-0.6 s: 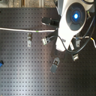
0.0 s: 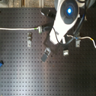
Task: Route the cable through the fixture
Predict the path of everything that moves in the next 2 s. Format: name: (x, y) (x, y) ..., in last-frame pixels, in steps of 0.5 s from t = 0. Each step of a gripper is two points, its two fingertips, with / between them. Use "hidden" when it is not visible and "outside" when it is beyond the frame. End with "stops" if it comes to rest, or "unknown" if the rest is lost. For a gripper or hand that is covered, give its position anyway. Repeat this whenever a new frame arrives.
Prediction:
white cable with colored tape marks: (51, 28) (52, 22) (51, 22) (51, 24) (51, 24)
robot's right gripper: (59, 29)/(60, 28) (57, 21)/(58, 20) (56, 22)/(57, 21) (55, 24)/(55, 23) (53, 24)/(53, 23)

